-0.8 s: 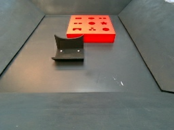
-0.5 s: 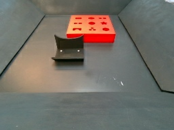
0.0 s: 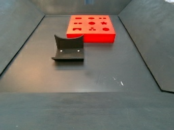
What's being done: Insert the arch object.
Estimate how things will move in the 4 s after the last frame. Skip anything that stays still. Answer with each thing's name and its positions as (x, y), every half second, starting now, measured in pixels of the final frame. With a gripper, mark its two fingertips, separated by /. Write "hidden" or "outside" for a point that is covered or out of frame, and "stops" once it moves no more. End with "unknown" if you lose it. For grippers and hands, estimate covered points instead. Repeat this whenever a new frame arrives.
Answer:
blue arch peg: (89, 1) (83, 6) (77, 11) (76, 14) (74, 17) (76, 18) (77, 20) (77, 24) (76, 28)
robot gripper: outside outside (72, 7)/(82, 7) (70, 11)/(81, 11) (69, 14)/(79, 14) (71, 15)/(81, 14) (71, 17)/(82, 17) (71, 22)/(81, 22) (71, 26)/(81, 26)

